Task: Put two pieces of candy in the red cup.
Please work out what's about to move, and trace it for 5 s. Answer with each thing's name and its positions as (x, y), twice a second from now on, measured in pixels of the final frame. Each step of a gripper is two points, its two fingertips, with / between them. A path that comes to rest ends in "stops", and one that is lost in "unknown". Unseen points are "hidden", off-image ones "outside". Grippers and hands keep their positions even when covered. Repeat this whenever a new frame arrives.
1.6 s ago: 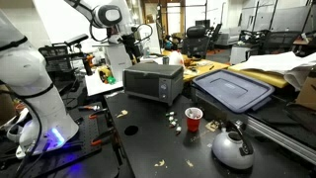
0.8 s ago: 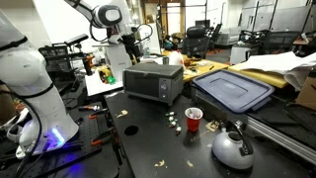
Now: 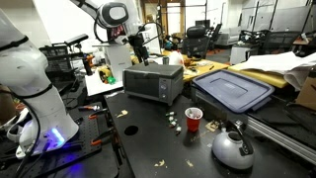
gripper: (147, 65)/(141, 62) (148, 72)/(143, 69) (146, 83)/(142, 78) (147, 92)/(144, 87) (150, 100)/(146, 94) (153, 105)/(148, 99) (157, 106)/(152, 100) (162, 108)/(156, 102) (162, 108)/(156, 102) (162, 109)/(156, 103) (164, 113)/(158, 107)

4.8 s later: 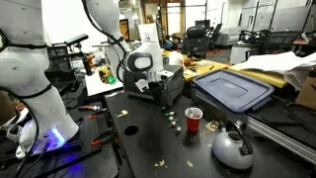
gripper: (164, 112)/(158, 106) (165, 114)/(158, 108) (169, 114)/(161, 108) (172, 118)/(163, 111) (175, 116)/(166, 110) (176, 116)/(166, 110) (179, 118)/(169, 112) (179, 120)/(169, 114) (179, 120)/(169, 114) (179, 118)/(168, 112) (178, 117)/(167, 112)

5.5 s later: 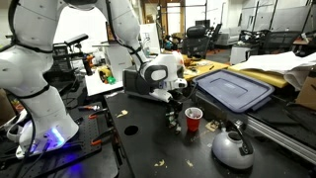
green-and-white wrapped candy: (171, 114) (171, 114) (171, 114) (174, 110) (181, 105) (190, 105) (195, 108) (195, 113) stops
gripper: (177, 116)/(170, 113) (175, 114)/(172, 113) (175, 114)/(172, 113) (178, 111)/(175, 110) (185, 105)/(182, 104) (196, 104)/(192, 104) (201, 107)/(197, 106) (202, 106)/(193, 105) (202, 104)/(190, 103) (198, 97)/(187, 95) (189, 89)/(179, 86)

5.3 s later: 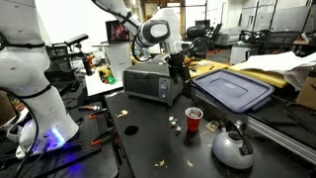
gripper: (186, 87)/(177, 84) (177, 94)/(169, 89) (165, 105)/(156, 98) (165, 113)/(154, 107) (168, 117)/(156, 113) (174, 116)/(162, 112) (179, 121)/(166, 117) (181, 119)/(168, 115) (178, 118)/(172, 116) (176, 119)/(176, 119) (177, 119)/(177, 119)

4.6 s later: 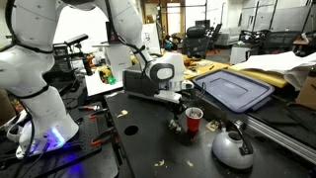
green-and-white wrapped candy: (172, 122) (173, 116) (174, 110) (176, 105) (179, 105) (183, 104) (185, 104) (185, 104) (186, 104) (189, 107) (192, 113)
gripper: (177, 119)/(177, 119) (177, 118)/(177, 118) (177, 109)/(177, 109) (180, 102)/(180, 102) (184, 102)/(184, 102) (188, 102)/(188, 102) (189, 101)/(189, 101) (189, 101)/(189, 101) (189, 101)/(189, 101) (194, 100)/(191, 101) (198, 97)/(185, 99)

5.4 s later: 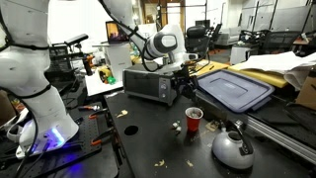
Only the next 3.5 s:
gripper: (194, 96)/(180, 96) (189, 98)/(179, 95) (186, 98)/(178, 93) (185, 98)/(178, 93) (190, 92)/(182, 88) (193, 74)/(185, 71) (182, 63)/(176, 61) (172, 52)/(166, 51)

